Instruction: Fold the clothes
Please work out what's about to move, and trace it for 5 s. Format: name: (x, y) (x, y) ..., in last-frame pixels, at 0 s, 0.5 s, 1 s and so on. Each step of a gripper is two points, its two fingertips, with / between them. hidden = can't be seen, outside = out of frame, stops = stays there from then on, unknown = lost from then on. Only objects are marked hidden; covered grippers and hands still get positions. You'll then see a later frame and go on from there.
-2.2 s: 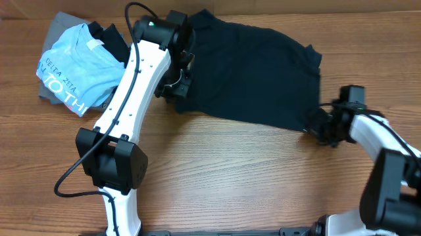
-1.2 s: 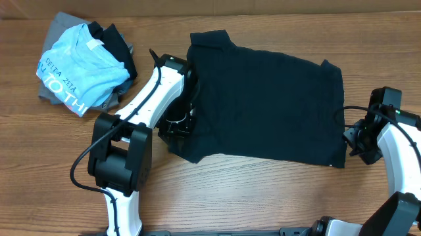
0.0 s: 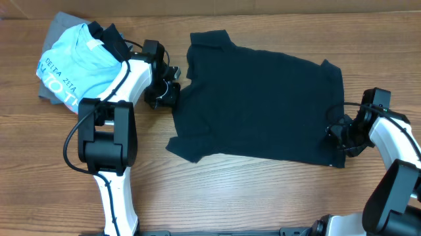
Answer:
black t-shirt: (259, 105) (252, 107) (244, 110) (244, 114) (253, 118) (253, 118) (252, 117) (249, 115) stops
robot's left gripper: (174, 106)/(175, 106) (151, 128)/(157, 127) (153, 97)/(162, 96) (168, 83)/(175, 83) (171, 85)/(172, 85) (160, 63)/(163, 63) (188, 89)/(188, 89) (173, 66)/(175, 66) (161, 37)/(166, 37) (153, 39)/(153, 39) (138, 100)/(141, 100)
robot's right gripper: (328, 134)/(340, 147) (331, 130)/(347, 146) (328, 141)/(336, 149) (346, 160)/(346, 160) (346, 150)/(355, 162) (339, 134)/(351, 148) (344, 108)/(355, 120) (341, 110)/(352, 122) (335, 148)/(346, 162) (327, 166)/(334, 175) (326, 169)/(326, 169)

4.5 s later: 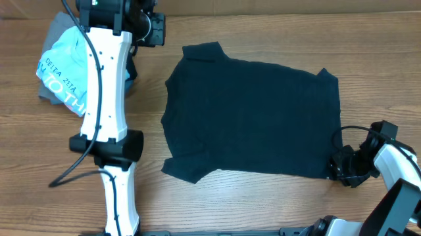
black t-shirt: (249, 115) (249, 115) (249, 115) (249, 115) (249, 115) (249, 115) (249, 115) (250, 110) (251, 106) (251, 102) (251, 100)
robot's left gripper: (153, 39)/(153, 39) (138, 100)/(141, 100) (168, 164)/(181, 165) (163, 172)/(180, 172) (172, 187)/(173, 187) (166, 162)/(166, 162) (165, 161)/(165, 161) (163, 163)/(164, 163) (174, 136)/(174, 136) (182, 108)/(183, 108) (182, 107)/(182, 107)
robot's right gripper: (327, 166)/(334, 175) (326, 169)/(326, 169) (327, 160)/(328, 160) (327, 161)/(327, 161) (326, 166)/(326, 166) (329, 168)/(337, 180) (324, 170)/(331, 181) (324, 180)/(324, 180) (334, 153)/(334, 153) (337, 137)/(337, 137) (338, 122)/(338, 122)

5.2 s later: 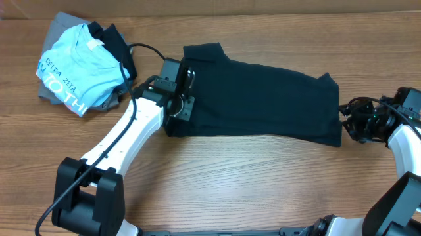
black t-shirt: (251, 100) (251, 100) (251, 100) (250, 100) (246, 109) (243, 115) stops
robot's left gripper: (175, 105)/(184, 107) (154, 118)/(173, 122) (165, 130)/(178, 132) (168, 131)/(168, 131) (153, 139)/(156, 139) (149, 139)/(160, 139) stops
robot's right gripper: (338, 108)/(343, 122) (338, 134)/(346, 149) (336, 139)/(344, 154) (329, 139)/(333, 145) (328, 162)/(335, 173) (324, 155)/(333, 168) (321, 157)/(321, 157) (324, 151)/(333, 163) (321, 166)/(321, 166) (326, 142)/(326, 142) (326, 128)/(334, 147)

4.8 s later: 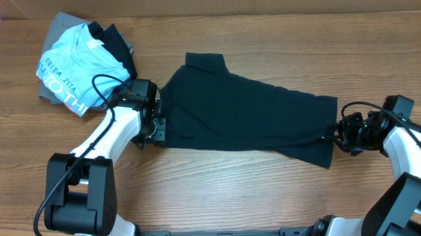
robot's left gripper: (148, 138)/(160, 138) (153, 130)/(166, 131) (176, 120)/(192, 127) (184, 120)/(184, 120) (182, 100)/(183, 100) (179, 102)/(184, 103) stops
robot's right gripper: (328, 127)/(331, 137) (330, 148)/(338, 163) (321, 158)/(328, 168) (322, 156)/(326, 163) (320, 175)/(321, 175) (321, 152)/(330, 165) (309, 154)/(314, 162) (307, 150)/(307, 150) (328, 141)/(329, 148) (314, 150)/(320, 160) (317, 138)/(318, 138)

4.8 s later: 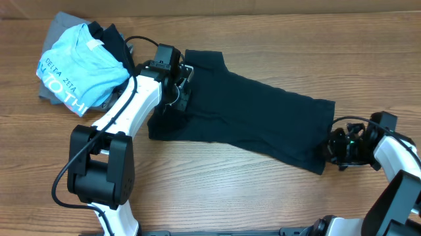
robot's left gripper: (178, 102)/(184, 104) (178, 102)/(185, 104) (177, 102)/(185, 104) (177, 102)/(185, 104) (177, 102)/(186, 104) (175, 100)/(189, 104) (187, 88)/(187, 88) (180, 87)/(193, 90) (184, 108)/(187, 108) (185, 73)/(197, 75) (158, 110)/(171, 111)
robot's right gripper: (312, 146)/(312, 146) (329, 137)/(330, 148) (318, 147)/(323, 158) (312, 149)/(312, 149) (326, 126)/(328, 145) (319, 148)/(326, 168) (320, 154)/(328, 169) (316, 156)/(324, 169) stops

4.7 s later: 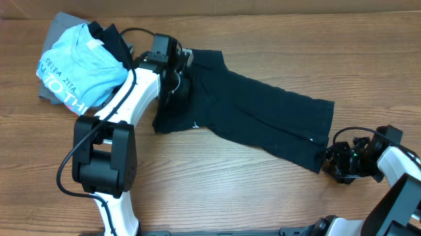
black t-shirt: (241, 108) (239, 109) (237, 110) (234, 111) (234, 113) (234, 116) (237, 122) stops
robot's left gripper: (179, 88)/(192, 90) (150, 110)/(163, 109) (166, 120)/(166, 120) (150, 125)/(150, 125) (150, 123)/(151, 123) (144, 121)/(144, 121) (133, 125)/(149, 125) (147, 73)/(157, 74) (183, 56)/(197, 60) (186, 60)/(195, 63) (189, 61)/(190, 61)
robot's right gripper: (316, 156)/(324, 169) (316, 156)/(324, 169) (316, 156)/(324, 169) (314, 161)/(322, 172) (308, 166)/(310, 168) (331, 163)/(331, 163) (329, 162)/(340, 176) (339, 106)/(349, 118) (326, 107)/(336, 118) (327, 111)/(337, 123) (338, 96)/(350, 106)

